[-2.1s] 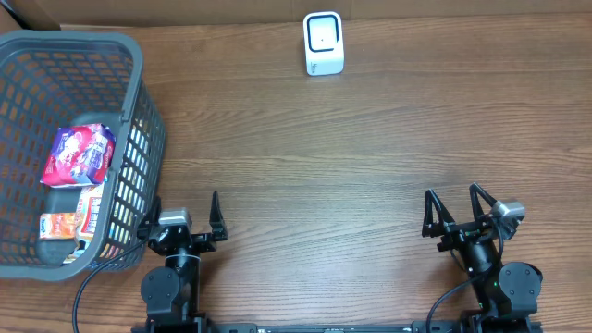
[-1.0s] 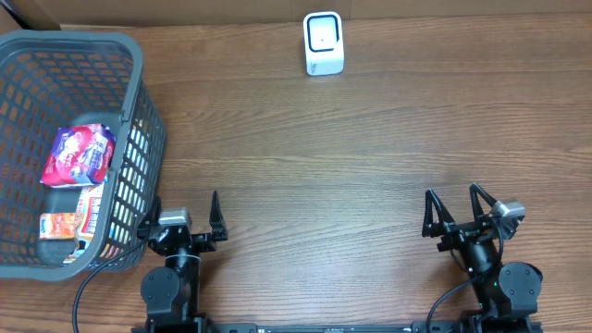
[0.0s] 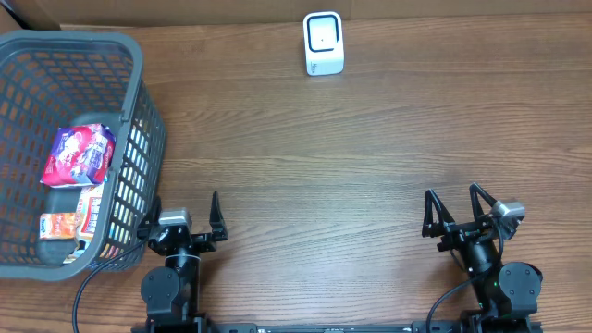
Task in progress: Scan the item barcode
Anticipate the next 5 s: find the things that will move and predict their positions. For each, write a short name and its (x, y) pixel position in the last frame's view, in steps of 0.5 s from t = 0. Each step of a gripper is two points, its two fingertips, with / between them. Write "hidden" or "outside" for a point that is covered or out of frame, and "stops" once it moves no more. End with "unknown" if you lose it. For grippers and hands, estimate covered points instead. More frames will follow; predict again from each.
robot's left gripper: (162, 198)/(211, 194) (162, 198)/(211, 194) (162, 198)/(211, 194) (170, 191)/(220, 192) (182, 180)/(236, 196) (84, 90)/(163, 98) outside/(58, 88) (27, 111)/(93, 86) outside/(41, 106) (5, 131)/(57, 95) (54, 160)/(96, 129)

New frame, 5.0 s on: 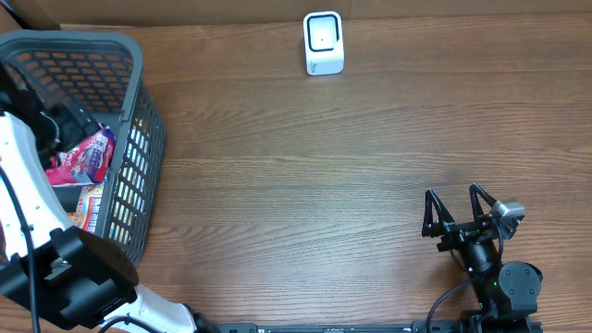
pink and purple packet: (79, 155) (80, 154) (81, 154) (83, 147) (101, 81) (237, 96) (291, 179) stops
robot's left gripper: (54, 160)/(96, 129) (66, 178)/(105, 151) (97, 183)/(104, 178) (89, 179)/(89, 179) (50, 126)/(51, 125) (253, 157)/(254, 157) (261, 201)/(298, 206) (73, 105)/(140, 81) outside/(12, 140) (41, 193)/(79, 158) (78, 194)/(117, 170)

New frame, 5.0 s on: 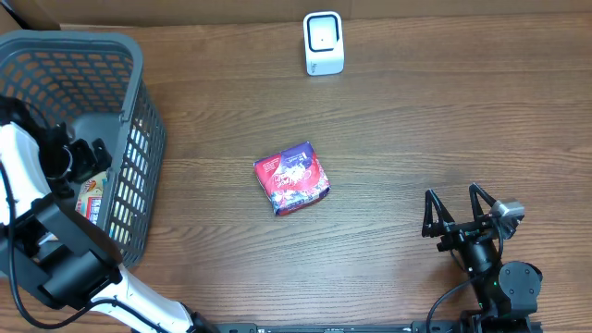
robot's left gripper: (78, 194)/(117, 170) (105, 199)/(114, 194) (100, 207)/(124, 193) (96, 222)/(134, 198) (93, 234)/(131, 212) (112, 234)/(112, 234) (77, 204)/(77, 204) (68, 220)/(112, 196) (86, 234)/(129, 213) (79, 241)/(123, 222) (95, 235)/(96, 234)

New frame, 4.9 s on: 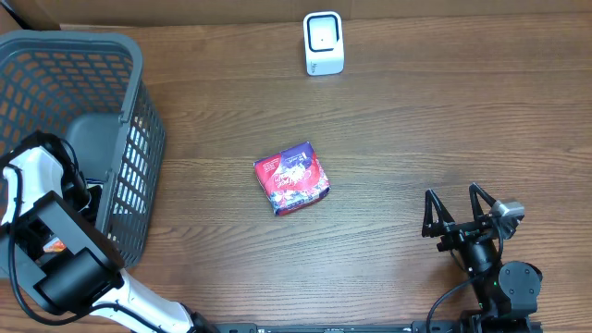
yellow snack bag: (93, 216) (97, 209) (102, 128) (170, 84) (310, 112) (368, 170) (374, 180) stops
robot's left gripper: (95, 235)/(97, 234) (106, 217)/(107, 217) (102, 131)/(102, 130) (124, 55)/(124, 55) (329, 109)/(329, 109) (359, 180)/(376, 188) (210, 51)/(277, 53) outside/(63, 56) outside/(39, 3) outside/(45, 4) outside/(12, 22)

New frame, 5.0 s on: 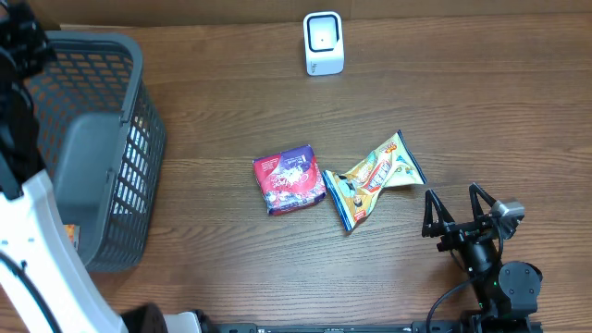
white tube with gold cap: (130, 168) (130, 168) (130, 168) (130, 168) (130, 168) (127, 168) (110, 168) (93, 168) (132, 167) (208, 164) (285, 161)
small orange pack: (58, 238) hidden (58, 238) (58, 238) (58, 238) (58, 238) hidden hidden hidden hidden (73, 244)
robot's left gripper: outside/(12, 22) (21, 128)/(77, 107) (75, 146)/(120, 134) (95, 136)/(137, 132) (114, 156)/(155, 152) (121, 148)/(138, 145) (121, 149)/(125, 148) (91, 135)/(94, 135) (64, 108)/(66, 107) (98, 113)/(99, 113) (275, 133)/(275, 133)

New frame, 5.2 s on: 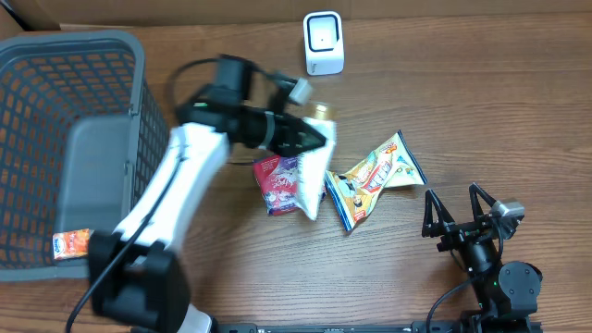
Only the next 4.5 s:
white tube with gold cap: (315, 160) (312, 196) (310, 232) (309, 240) stops
robot's left gripper: (324, 140)/(324, 140) (348, 164)/(361, 167) (280, 74)/(330, 89) (23, 137)/(81, 93) (38, 227)/(49, 171) (74, 239)/(71, 197) (72, 235)/(70, 195) (84, 254)/(86, 218) (84, 259)/(85, 223) (82, 256)/(84, 226)

